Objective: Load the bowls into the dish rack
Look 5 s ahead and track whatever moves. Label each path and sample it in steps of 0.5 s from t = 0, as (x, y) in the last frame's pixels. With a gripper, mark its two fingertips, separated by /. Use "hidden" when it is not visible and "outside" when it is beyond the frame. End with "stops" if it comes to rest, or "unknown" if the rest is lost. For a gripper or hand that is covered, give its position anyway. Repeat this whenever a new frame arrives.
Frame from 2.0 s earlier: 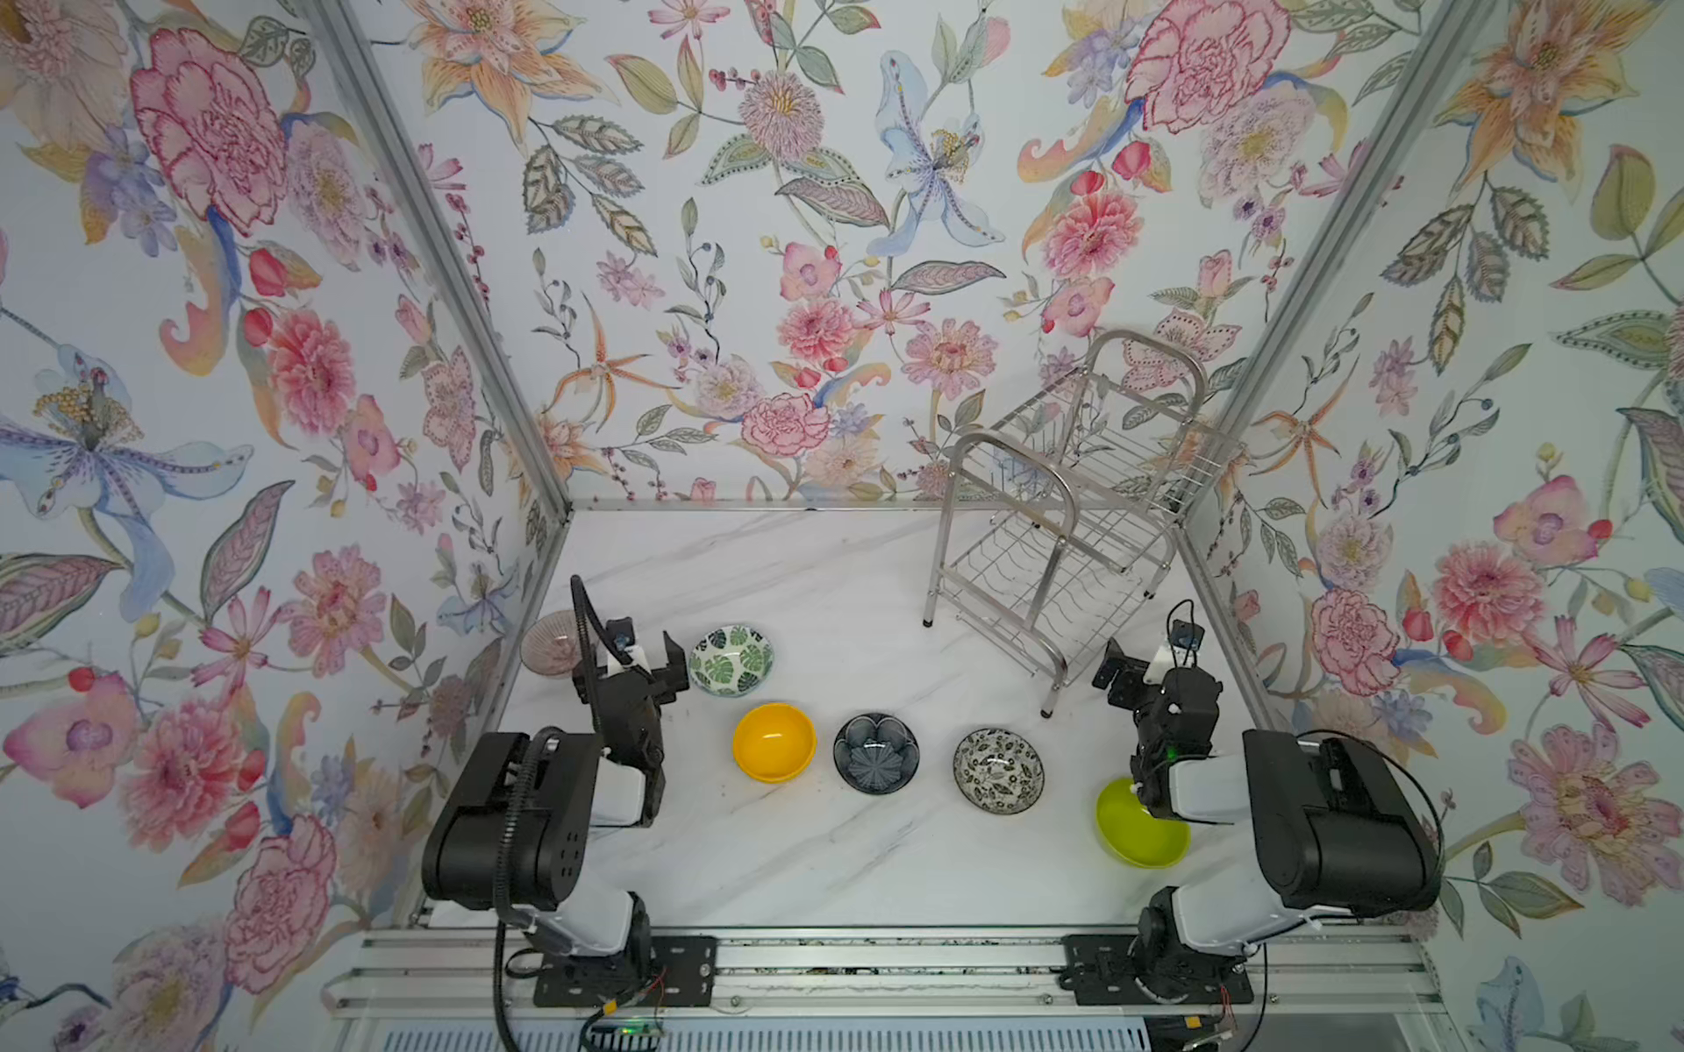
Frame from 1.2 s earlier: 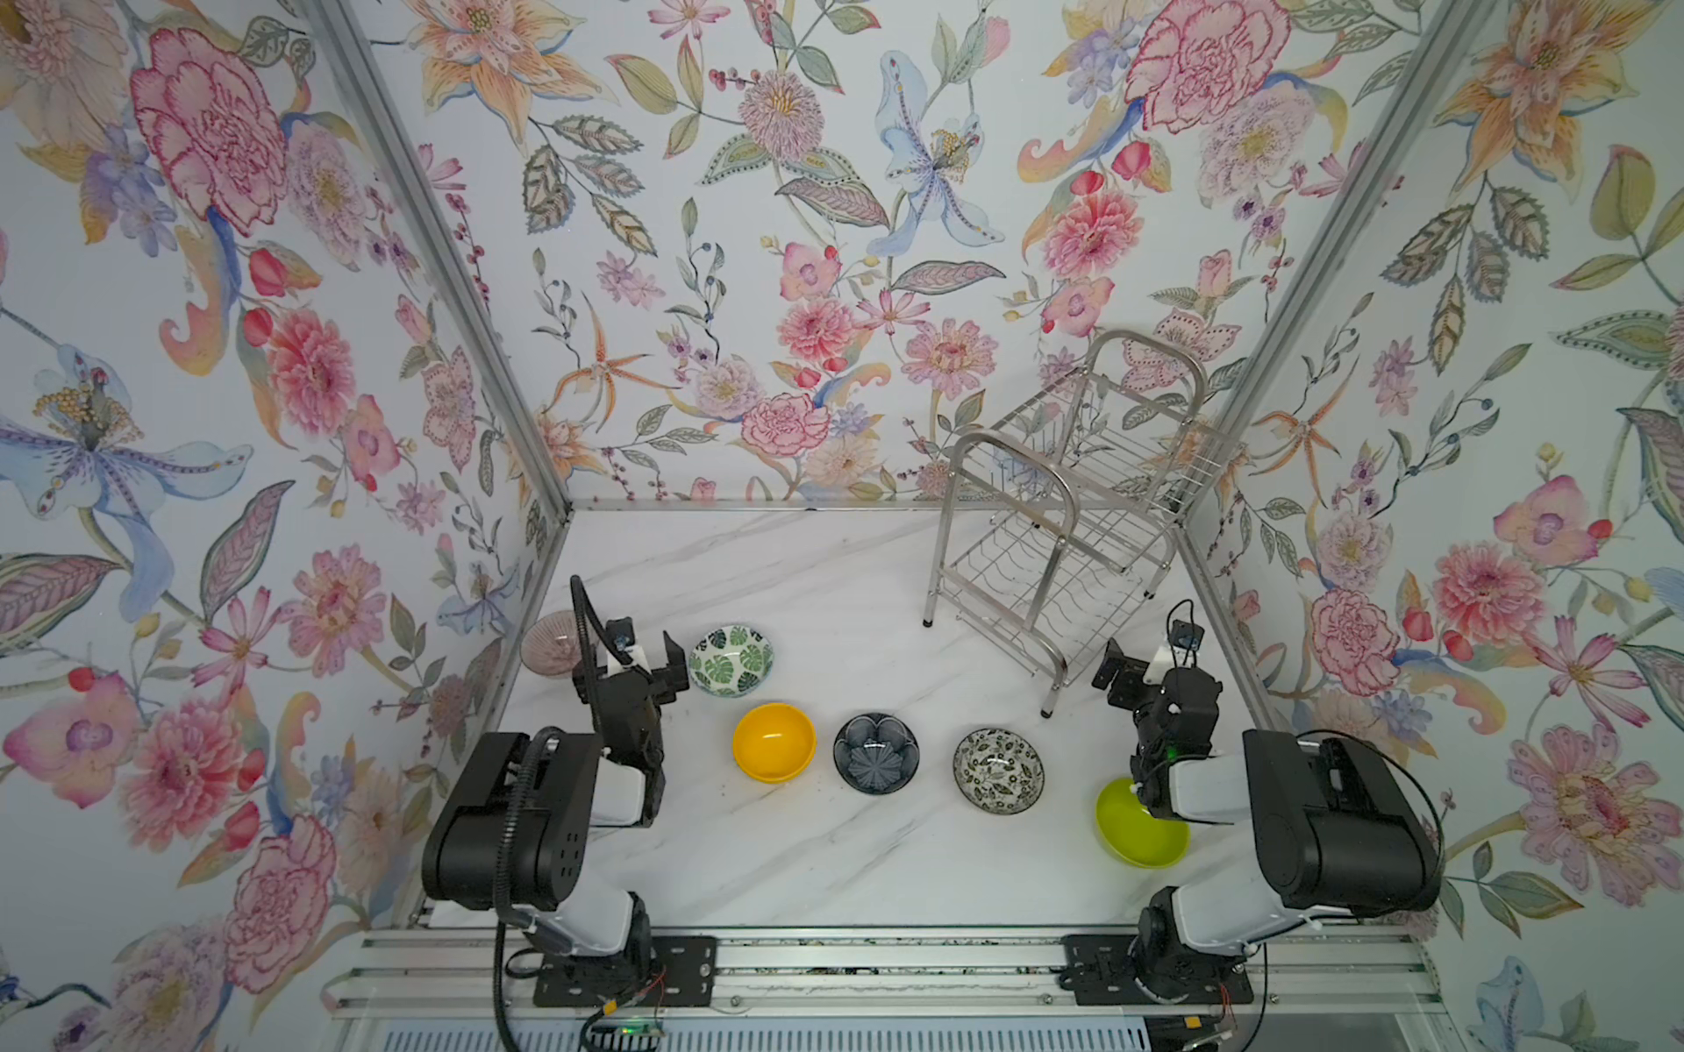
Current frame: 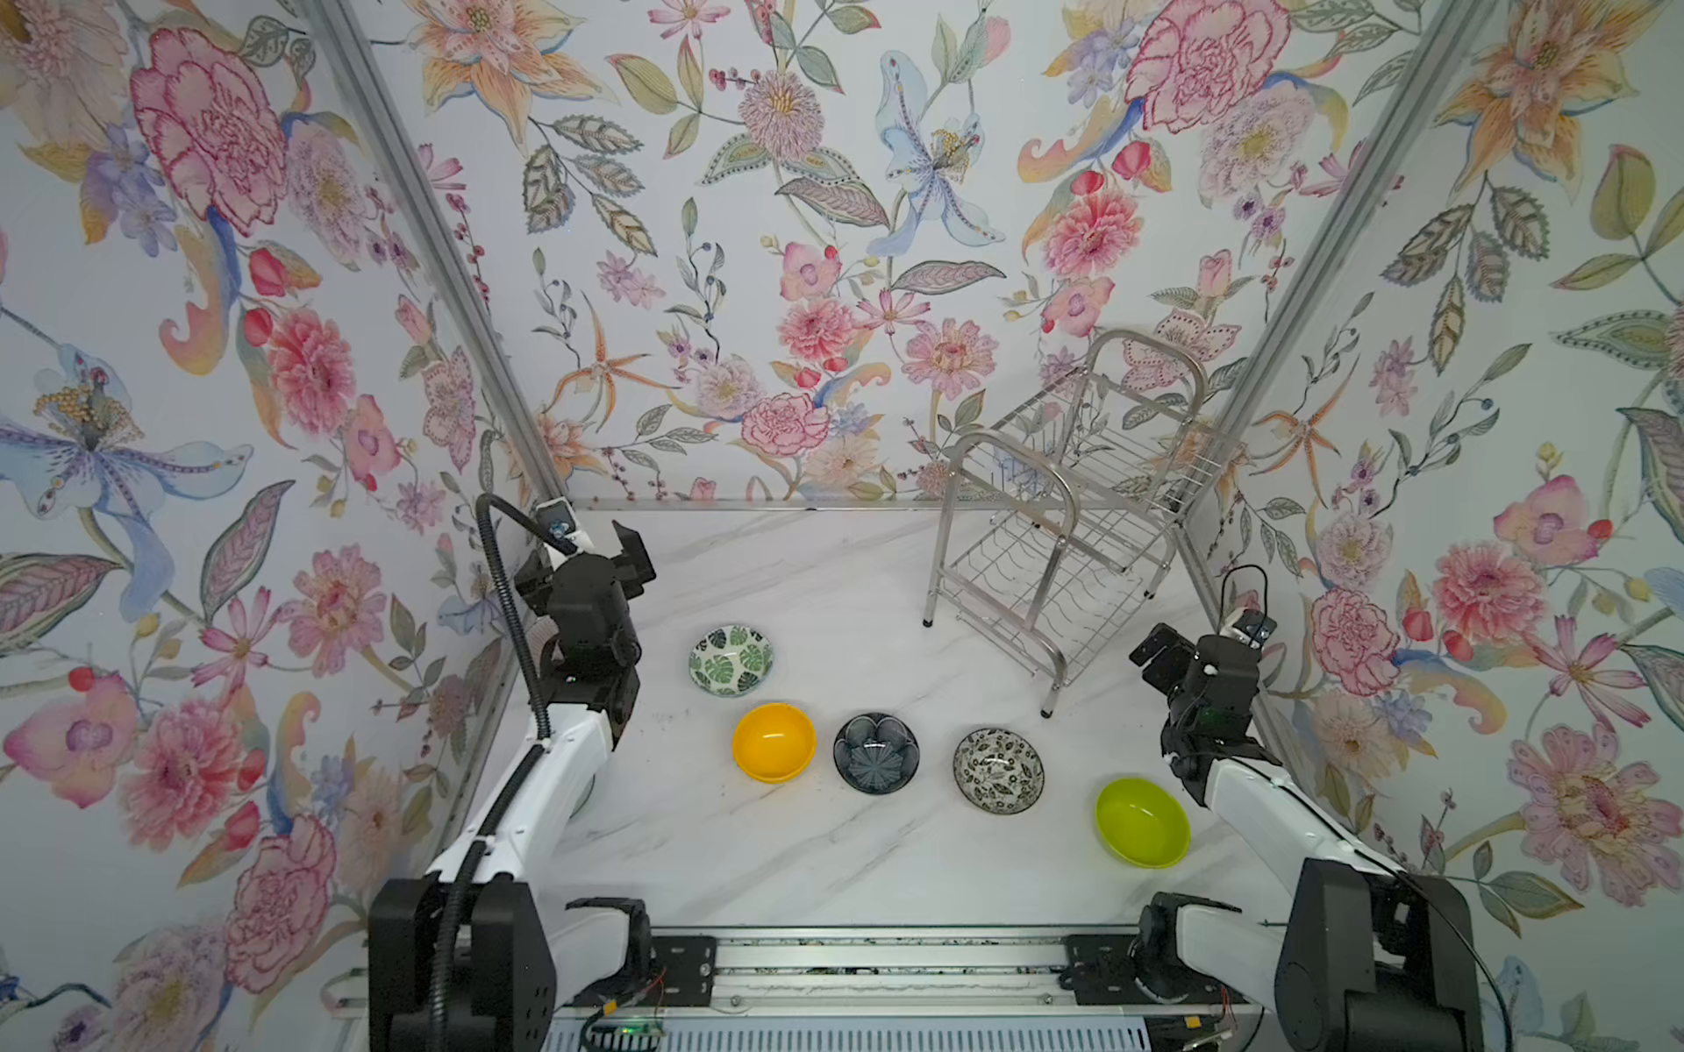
metal wire dish rack: (1066, 515) (1066, 515) (1062, 515) (1046, 512) (1023, 504) (1008, 497) (1008, 497) (1008, 497) (1001, 492) (986, 493) (968, 499)
robot's left gripper: (542, 554)/(618, 528) (722, 625)/(788, 611) (774, 634)/(840, 625) (778, 634)/(843, 626) (778, 634)/(843, 625) (775, 632)/(841, 624) (822, 611)/(886, 604) (821, 612)/(885, 605) (812, 612)/(877, 604) (800, 613)/(866, 605) (781, 615)/(847, 605)
robot's right gripper: (1158, 628)/(1216, 668) (1117, 624)/(1154, 661) (1107, 621)/(1122, 642) (1078, 634)/(1082, 643) (997, 625)/(1000, 637) (1005, 590)/(1046, 632) (1109, 584)/(1162, 607) (1098, 558)/(1131, 565) (1081, 559)/(1087, 559) (1045, 583)/(1052, 582) (1023, 587)/(1030, 587)

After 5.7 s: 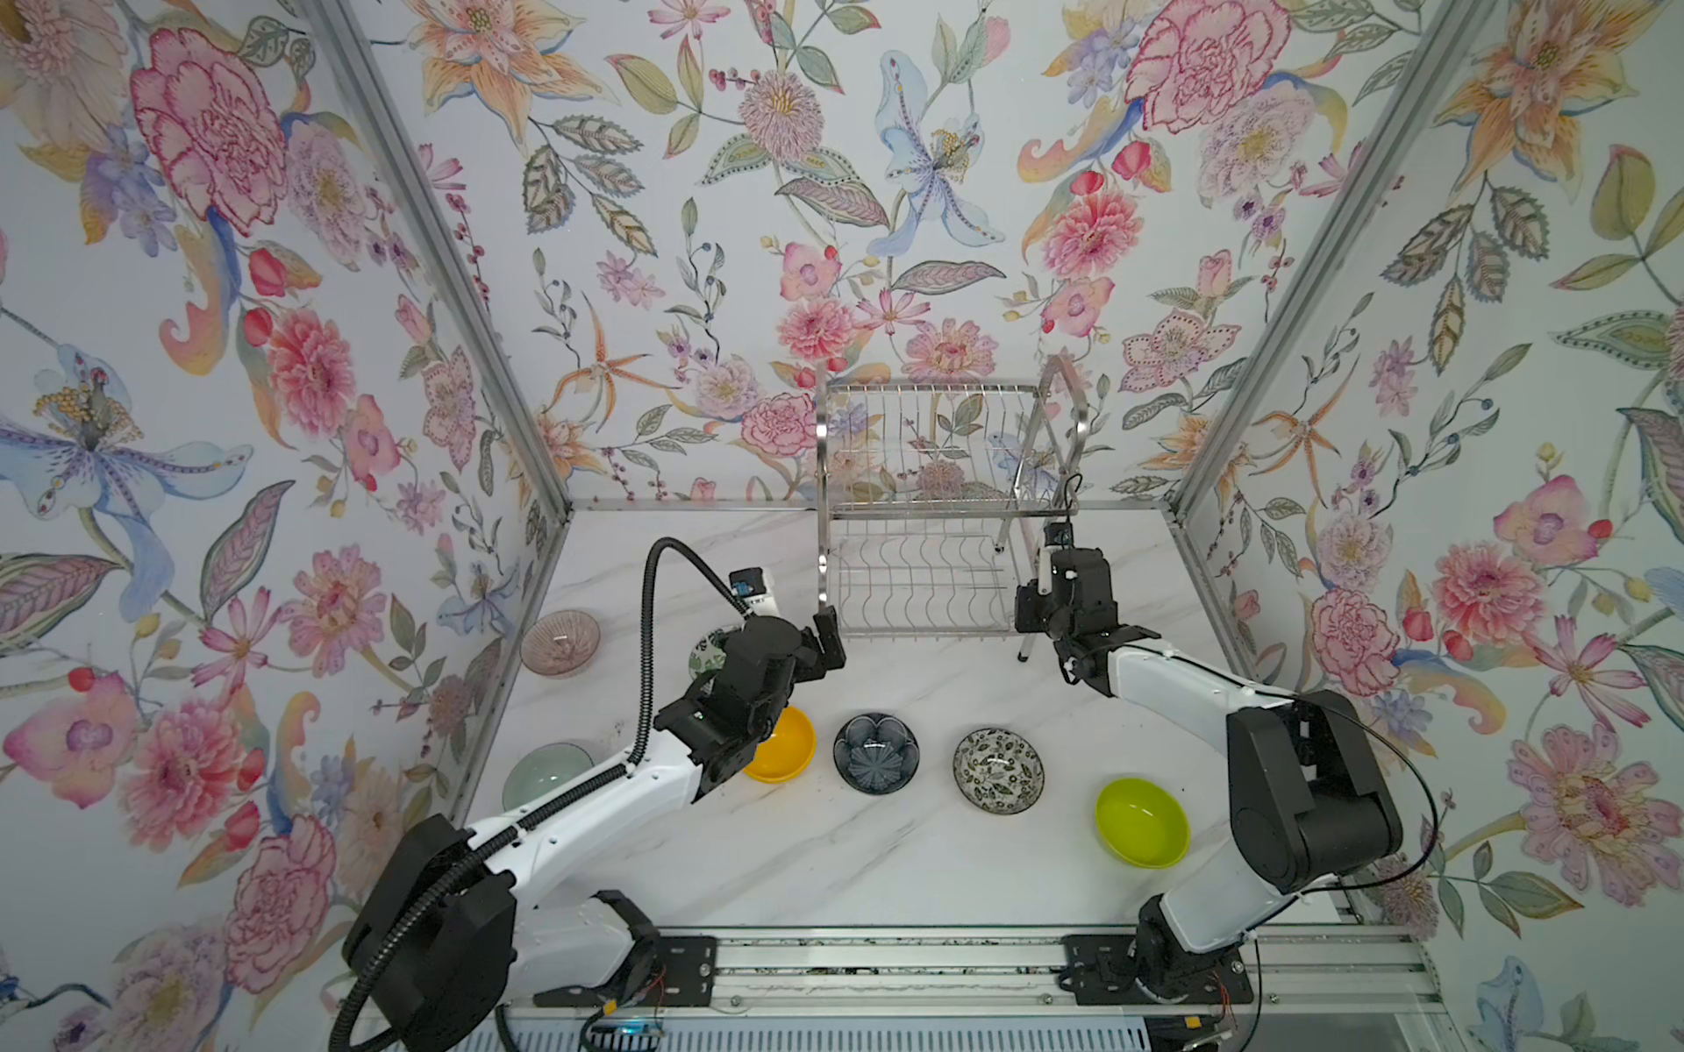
green leaf-patterned bowl: (732, 657) (732, 657) (732, 657) (732, 657) (732, 657) (737, 661) (738, 660) (763, 652) (836, 646) (884, 634) (910, 628)
robot's left gripper: (766, 623)/(832, 611) (748, 640)/(816, 627) (677, 654)/(747, 631) (667, 700)/(717, 673) (684, 705)/(714, 686) (701, 690)/(712, 683) (702, 681)/(706, 678) (703, 645)/(707, 643) (799, 649)/(804, 650) (845, 618)/(850, 619) (869, 616)/(874, 618)
robot's right gripper: (1029, 586)/(1036, 586) (1007, 581)/(1046, 579) (1020, 585)/(1087, 589) (991, 598)/(1058, 598) (949, 631)/(1013, 623) (943, 622)/(1007, 616) (938, 607)/(1002, 609) (938, 591)/(996, 610) (977, 582)/(1006, 635) (968, 569)/(968, 626) (936, 570)/(928, 619)

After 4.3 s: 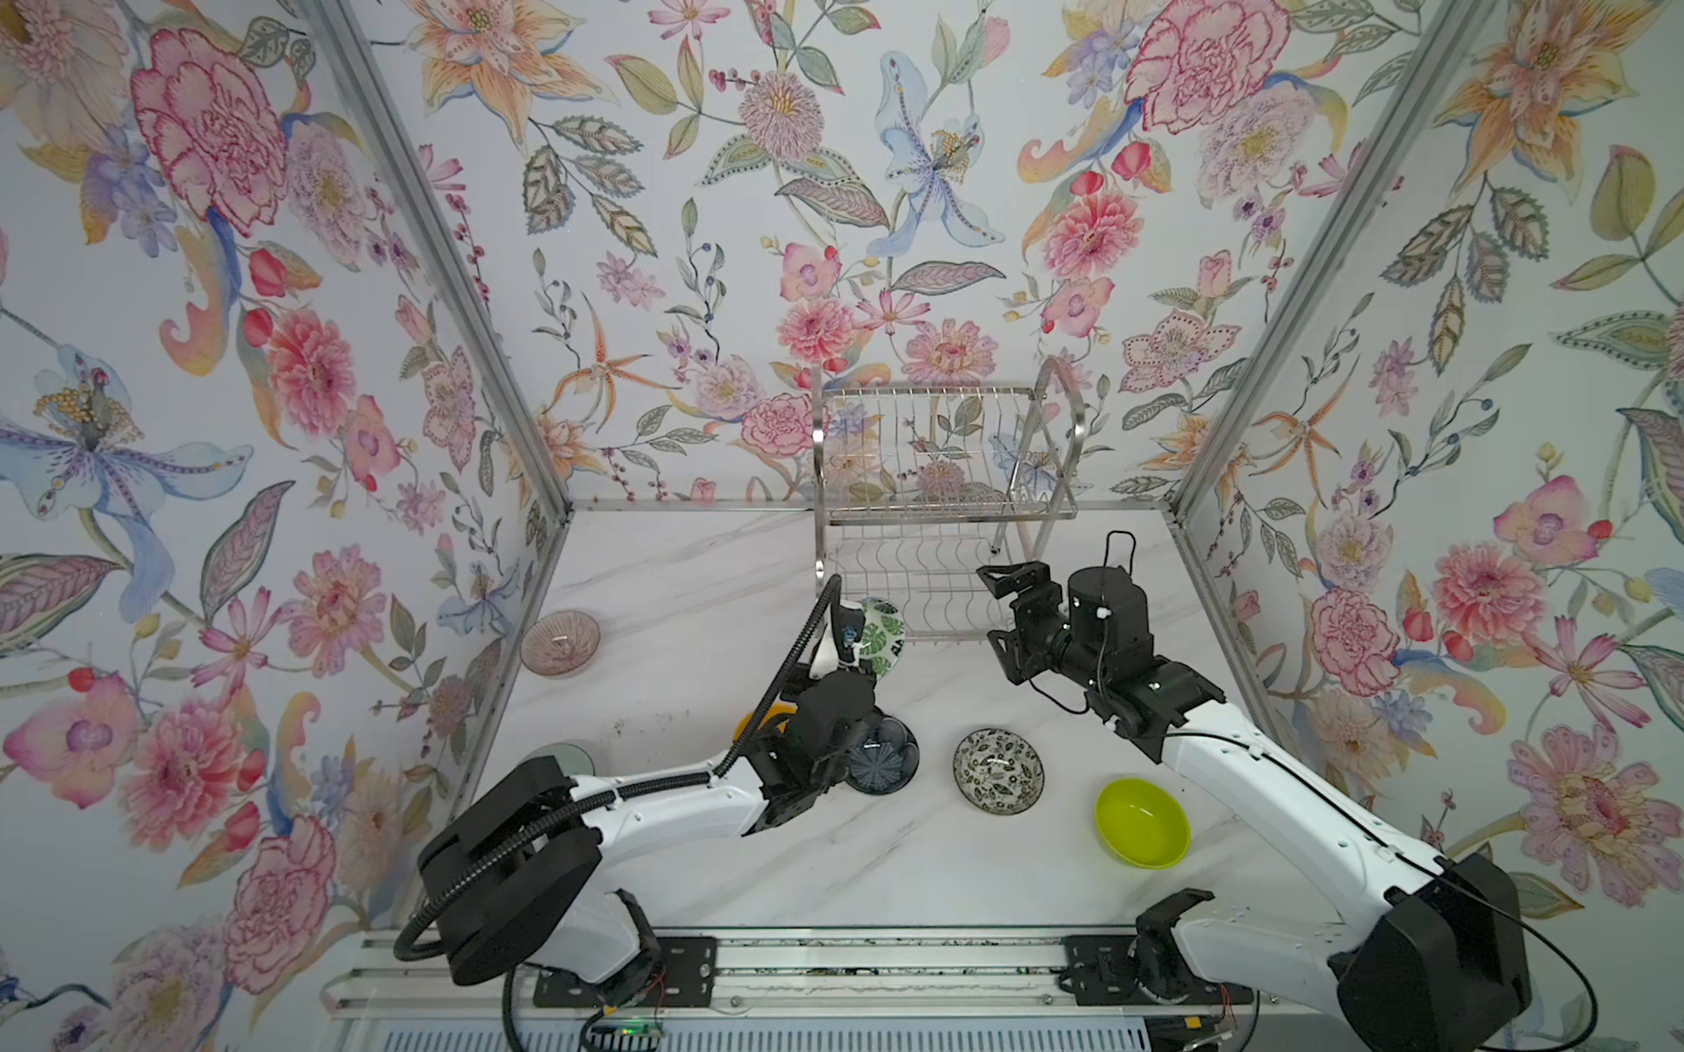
green leaf-patterned bowl: (871, 636) (902, 631) (921, 623) (919, 619) (931, 613) (927, 593) (917, 574) (905, 555) (892, 550) (880, 545) (869, 541)
robot's left gripper: (830, 628)/(835, 629) (862, 618)/(866, 620) (877, 607)/(882, 609) (877, 609)/(882, 611) (837, 592)/(907, 610) (793, 602)/(857, 606) (748, 596)/(794, 577) (774, 586)/(808, 560) stops
robot's right gripper: (979, 571)/(988, 631) (940, 576)/(936, 629) (924, 575)/(916, 616) (906, 578)/(903, 588) (926, 583)/(926, 585) (920, 576)/(921, 577) (906, 578)/(907, 579) (896, 551)/(896, 552) (889, 537)/(889, 537) (868, 526)/(868, 527) (858, 520)/(858, 521)

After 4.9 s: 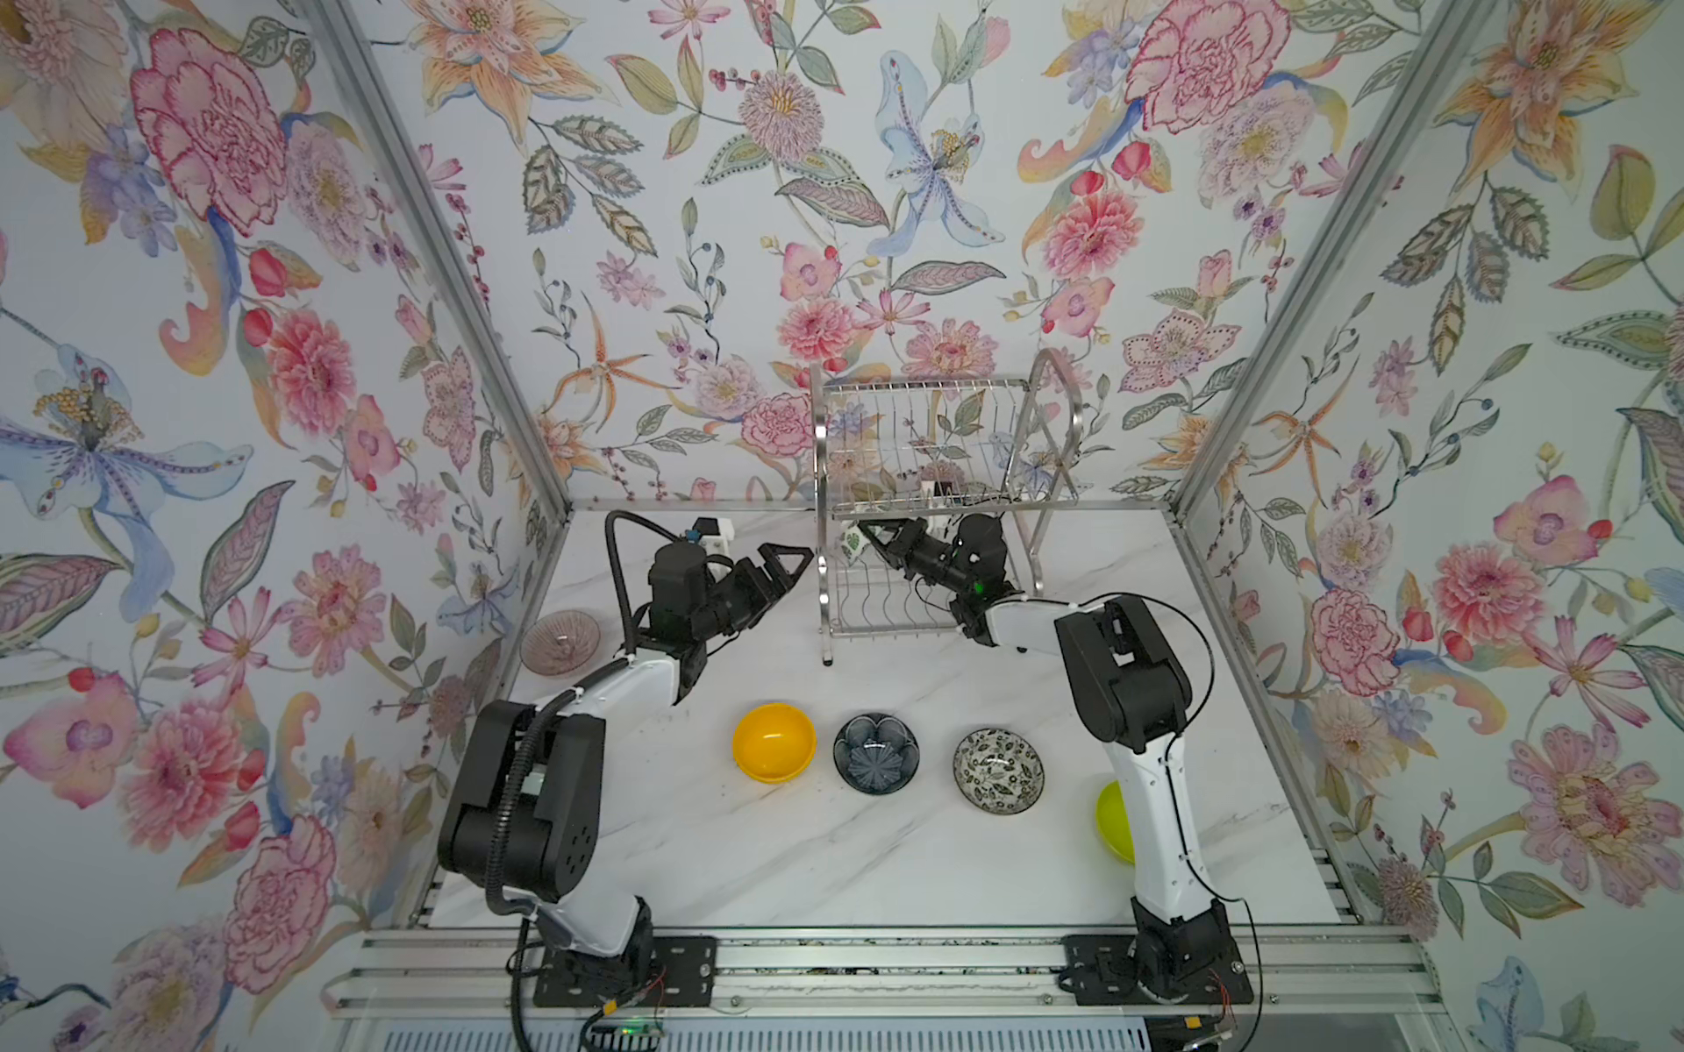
robot's left gripper: (782, 582)/(811, 553) (782, 583)/(811, 553) (782, 585)/(811, 555) (781, 592)/(810, 562) (781, 598)/(809, 567) (779, 599)/(807, 568) (778, 607)/(807, 576) (778, 611)/(807, 580) (778, 609)/(806, 578) (774, 610)/(803, 579) (746, 636)/(785, 603)
robot's right gripper: (859, 522)/(859, 523) (853, 518)/(853, 519) (845, 519)/(845, 520) (843, 521)/(845, 524) (843, 521)/(847, 528) (845, 515)/(849, 526) (850, 509)/(852, 518) (848, 502)/(850, 510) (849, 498)/(850, 507) (861, 518)/(864, 531) (878, 532)/(881, 550)

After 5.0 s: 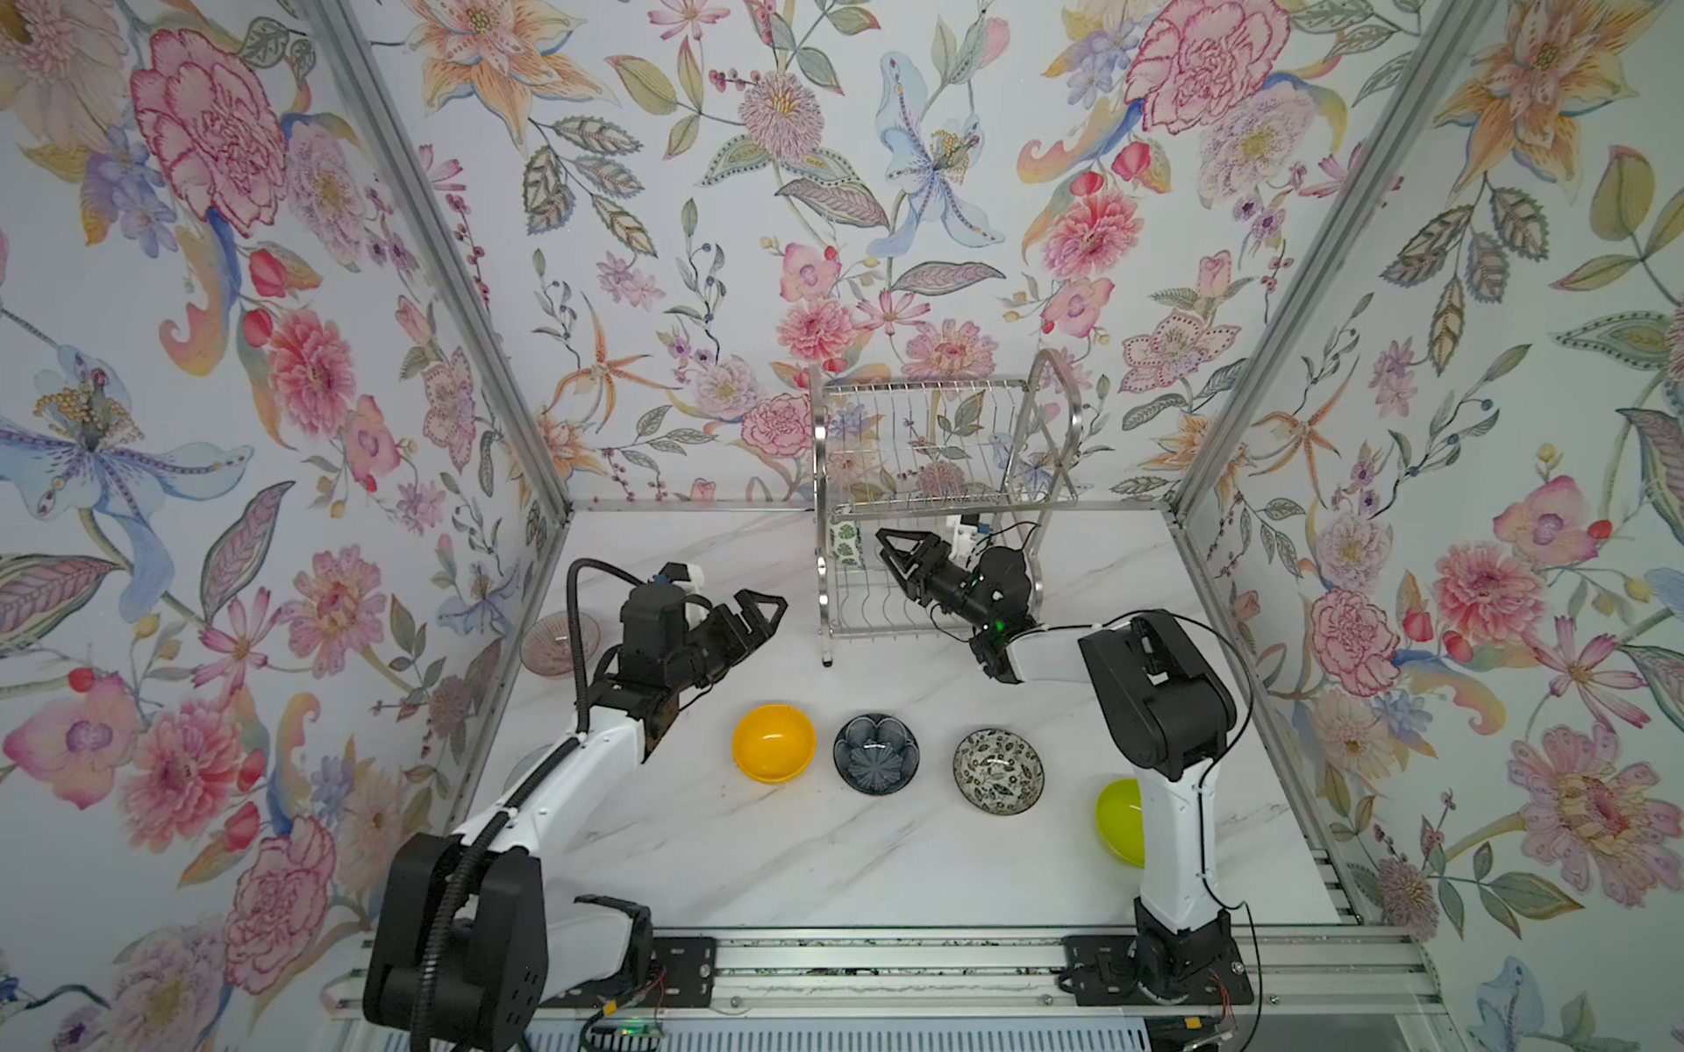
yellow bowl: (774, 742) (774, 742) (774, 742) (774, 742) (774, 742) (771, 739) (796, 680) (876, 642) (937, 617) (964, 608) (972, 608)
robot's left gripper: (746, 636)/(785, 603) (695, 701)/(749, 666) (711, 774)/(762, 749) (729, 762)/(757, 749) (735, 762)/(754, 754) (743, 753)/(748, 750) (754, 682)/(760, 680) (835, 627)/(842, 627) (901, 596)/(907, 597) (916, 593)/(922, 594) (924, 593)/(931, 594)
robot's right gripper: (878, 532)/(881, 550) (868, 572)/(883, 596) (845, 647)/(899, 648) (862, 669)/(924, 659) (871, 658)/(936, 648) (892, 645)/(958, 644) (942, 613)/(1001, 635) (1010, 575)/(1046, 625) (1015, 563)/(1012, 627) (1005, 560)/(988, 611) (983, 550)/(970, 586)

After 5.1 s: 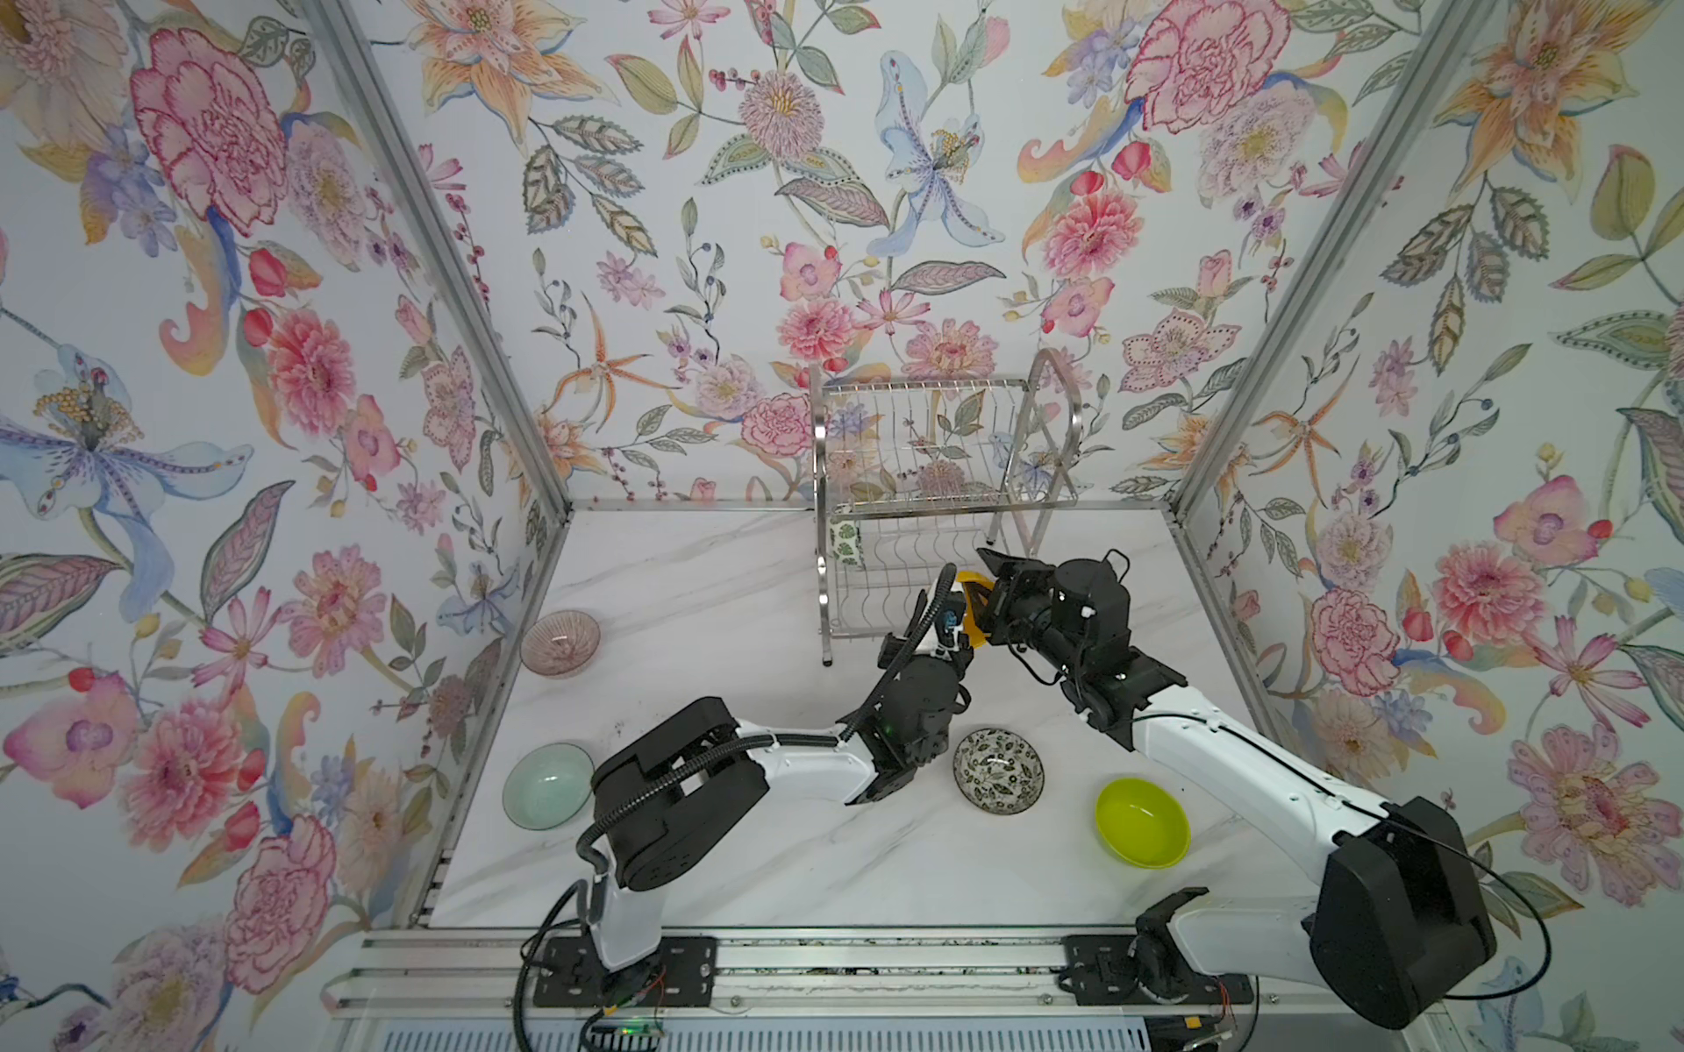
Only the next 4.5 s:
yellow bowl: (974, 608) (971, 605) (981, 592) (970, 588) (957, 583) (945, 579) (928, 560) (912, 541) (897, 531) (887, 529)
robot's left gripper: (925, 593)/(932, 595) (925, 594)/(932, 595) (887, 598)/(960, 612) (831, 600)/(903, 608) (816, 620)/(882, 646) (819, 612)/(881, 639) (805, 618)/(869, 640) (795, 626)/(862, 640) stops
robot's right gripper: (980, 550)/(968, 580) (967, 562)/(965, 567) (989, 553)/(988, 557) (983, 544)/(984, 547) (938, 575)/(941, 575) (917, 575)/(919, 575) (898, 542)/(899, 543) (888, 534)/(889, 534) (878, 511)/(878, 512) (866, 511)/(867, 512)

